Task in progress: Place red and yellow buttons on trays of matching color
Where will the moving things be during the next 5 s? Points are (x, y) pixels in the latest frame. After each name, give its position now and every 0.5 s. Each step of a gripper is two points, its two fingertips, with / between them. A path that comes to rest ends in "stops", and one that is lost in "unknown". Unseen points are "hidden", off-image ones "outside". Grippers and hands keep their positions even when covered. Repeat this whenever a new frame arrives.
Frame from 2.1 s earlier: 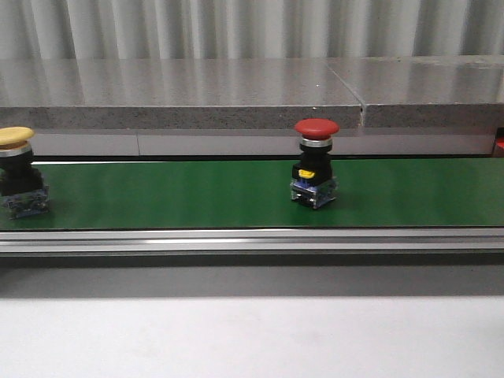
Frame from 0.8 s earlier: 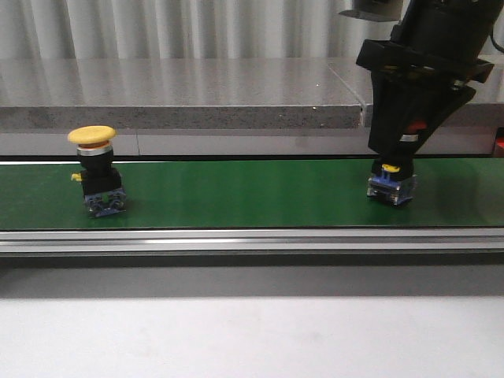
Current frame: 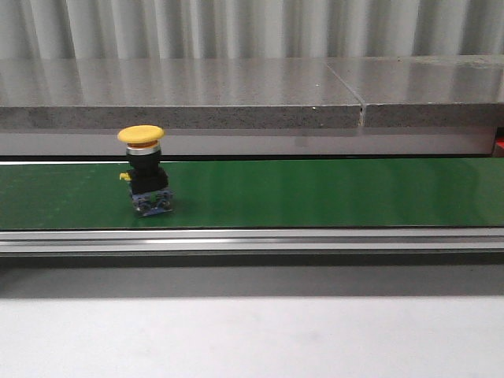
yellow mushroom push button: (146, 170) (178, 170) (206, 170) (239, 169) (263, 169) (291, 169) (323, 169) (352, 169) (384, 168) (415, 168) (441, 167)
black robot gripper: outside outside outside outside outside outside outside outside outside (424, 144)/(491, 135) (417, 157)/(452, 154)

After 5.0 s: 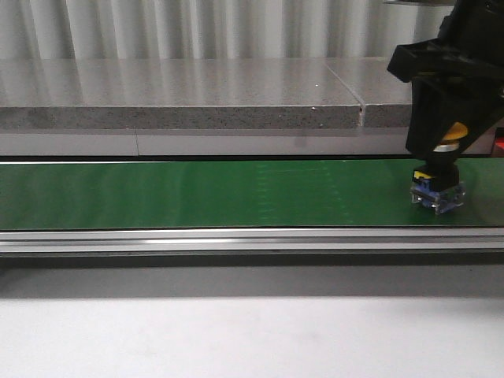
yellow mushroom push button: (441, 167) (487, 89) hidden hidden hidden hidden hidden hidden hidden hidden hidden
black robot gripper: (417, 157)/(452, 154) (465, 73)/(501, 71) outside outside outside outside outside outside outside outside outside

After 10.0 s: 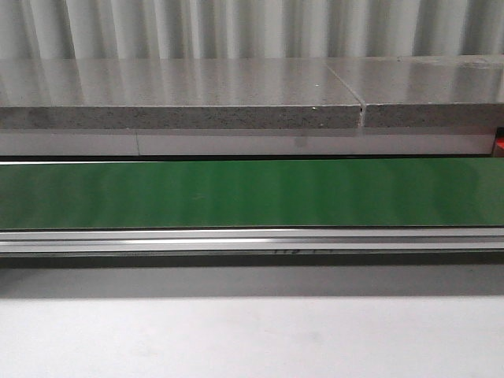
red mushroom push button: hidden hidden hidden (0, 165) (11, 163) (36, 162) (67, 161) (96, 161) (123, 161) (151, 161) (180, 160)

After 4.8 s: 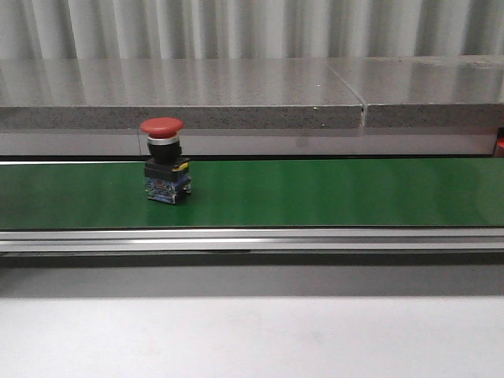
red mushroom push button: (165, 161) (194, 160) (221, 160) (248, 160) (276, 159) (304, 159) (329, 157) (363, 135) (391, 105) hidden hidden
yellow mushroom push button: hidden hidden (0, 169) (5, 164) (31, 163) (56, 163) (83, 163) (110, 162) (138, 162) (168, 162) (196, 161)
black robot gripper: outside outside outside outside outside (346, 90)/(414, 86) (329, 119)/(377, 113) (336, 120)/(369, 113) (365, 87)/(398, 82) outside outside

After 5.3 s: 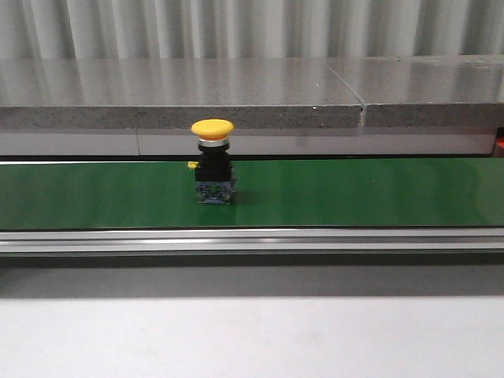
yellow mushroom push button: (213, 161) (241, 161) (268, 161) (294, 161) (320, 161) (351, 160) (383, 160) (409, 160) (436, 144) (502, 88) hidden
black robot gripper: outside outside outside outside outside (488, 51)/(502, 46) (426, 131)/(475, 120) (405, 146)/(438, 141) (415, 135)/(440, 133) (488, 70)/(502, 72) outside

